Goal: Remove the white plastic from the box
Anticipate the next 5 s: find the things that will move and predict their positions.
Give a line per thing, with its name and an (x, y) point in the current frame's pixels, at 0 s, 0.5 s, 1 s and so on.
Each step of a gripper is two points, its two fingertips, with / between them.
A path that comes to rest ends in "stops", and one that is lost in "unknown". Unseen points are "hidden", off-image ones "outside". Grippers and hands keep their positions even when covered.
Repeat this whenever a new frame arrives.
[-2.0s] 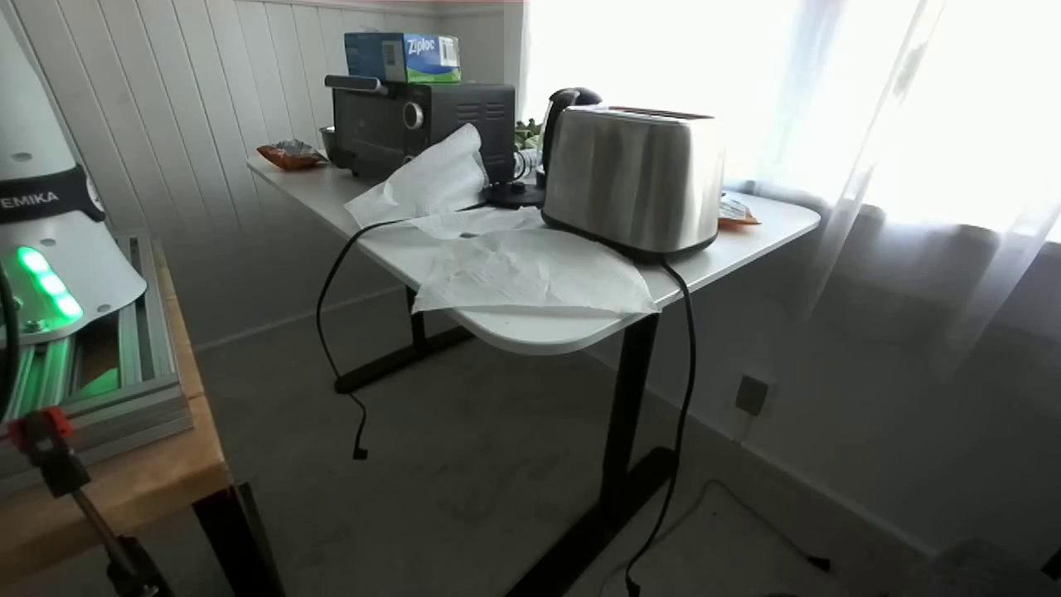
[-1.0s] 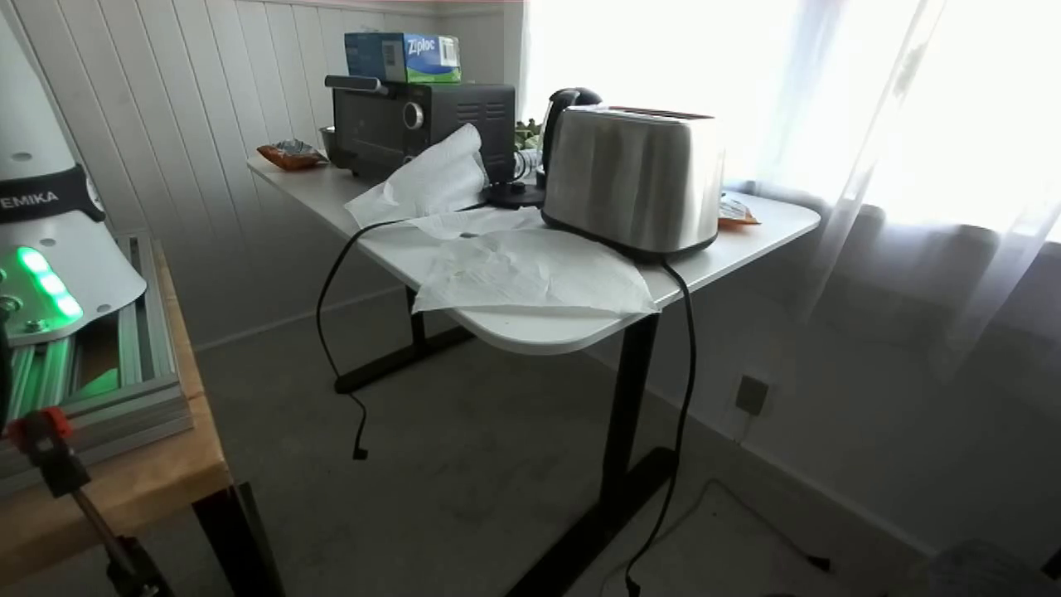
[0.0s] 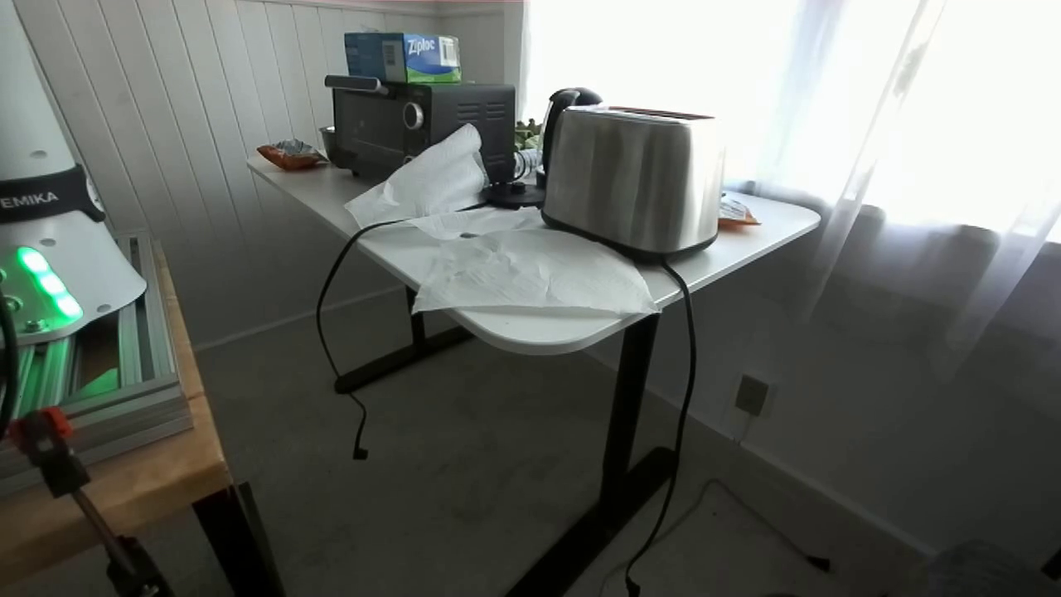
black two-finger robot gripper: outside outside outside outside outside (341, 15)/(388, 11) (358, 26)/(391, 23) (375, 36)/(390, 35) (382, 30)/(389, 29) outside outside

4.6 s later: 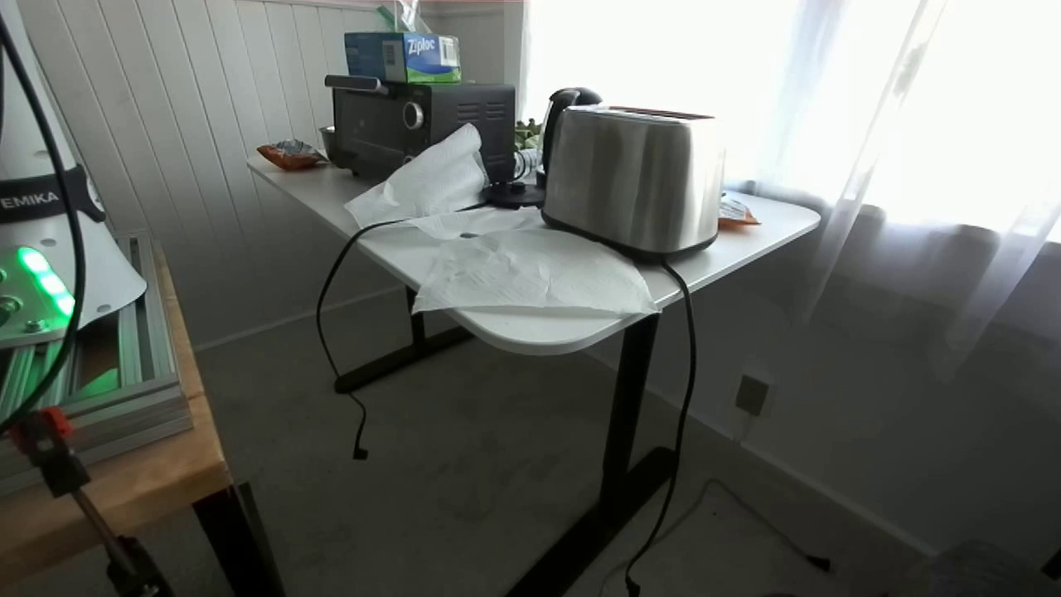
clear plastic zip bag with green seal: (406, 23) (420, 7) (439, 2) (445, 2) (471, 3) (494, 5) (474, 31) (454, 58) (464, 65) (461, 65) (452, 62)
black two-finger robot gripper: outside outside outside outside outside outside outside outside (439, 10)/(444, 10) (429, 8)/(434, 8) (416, 6)/(421, 6)

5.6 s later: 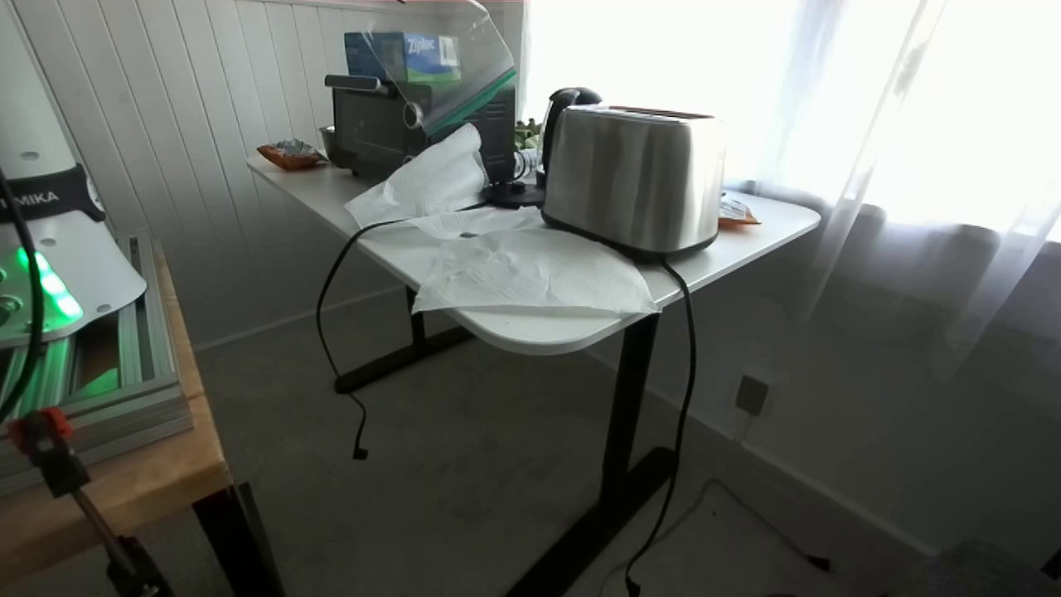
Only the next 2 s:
clear plastic zip bag with green seal: (441, 60) (468, 140) (492, 211) stops
black two-finger robot gripper: (400, 3)/(404, 3) (384, 43)/(419, 47) (371, 78)/(431, 85) outside outside

